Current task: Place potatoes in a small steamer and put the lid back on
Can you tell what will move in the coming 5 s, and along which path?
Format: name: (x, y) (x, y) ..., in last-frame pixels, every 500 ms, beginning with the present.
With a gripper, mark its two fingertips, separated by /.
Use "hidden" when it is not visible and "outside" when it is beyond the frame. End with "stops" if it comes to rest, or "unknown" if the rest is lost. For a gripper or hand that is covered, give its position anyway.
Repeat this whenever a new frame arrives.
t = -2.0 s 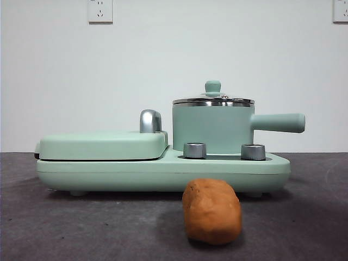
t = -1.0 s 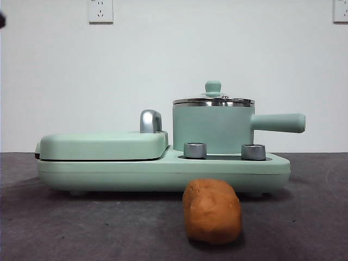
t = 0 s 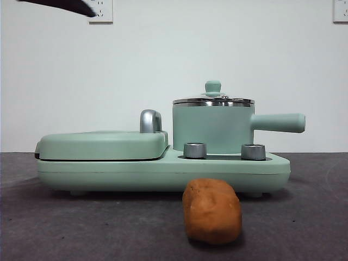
glass lid with green knob: (214, 96) (214, 96) (214, 96) (214, 96) (214, 96) (214, 96) (214, 96) (213, 93) (204, 63) (166, 57) (134, 56)
left gripper: (97, 16)/(106, 0) (154, 28)/(176, 1) (192, 63)/(218, 46) (199, 80)/(225, 71) (202, 93)/(227, 85) (207, 92)/(226, 90) (209, 92)/(221, 91) (208, 89)/(220, 87) (198, 55)/(211, 53) (161, 48)/(174, 45) (131, 47)/(143, 45)
right gripper: outside outside outside outside outside outside outside outside outside (285, 7)/(318, 36) (185, 84)/(253, 117)

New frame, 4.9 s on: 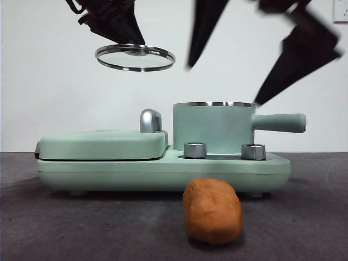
glass lid with green knob: (135, 56) (124, 57) (124, 57) (123, 57) (123, 57) (125, 56) (137, 55) (169, 54) (189, 61) (203, 67) (214, 79)
orange-brown potato: (212, 211) (212, 210) (200, 158) (207, 83) (213, 103) hidden hidden hidden hidden hidden hidden
left gripper: (132, 47)/(145, 45) (121, 47)/(133, 45) (120, 47)/(132, 45) (120, 47)/(132, 45) (120, 47)/(132, 45) (122, 47)/(134, 45) (134, 45)/(146, 43) (165, 44)/(177, 41) (184, 52)/(197, 48) (198, 59)/(210, 55) (208, 72)/(220, 68)
right gripper: (189, 69)/(256, 105) (156, 192)/(237, 202) (169, 157)/(223, 154) (189, 84)/(223, 83) (199, 103)/(224, 103) (199, 110)/(232, 113) (211, 20)/(246, 35) outside outside outside outside

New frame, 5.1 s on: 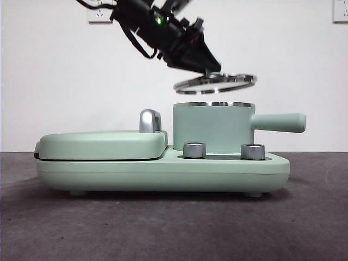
glass lid with green knob: (215, 81) (216, 94) (215, 95) (215, 95) (216, 95) (213, 92) (214, 94) stops
left gripper: (209, 74)/(221, 70) (210, 91)/(222, 88) (209, 92)/(221, 89) (209, 92)/(221, 89) (210, 91)/(222, 89) (208, 87)/(220, 85) (209, 92)/(220, 89) (208, 93)/(222, 92) (203, 91)/(223, 90) (188, 55)/(217, 41) outside

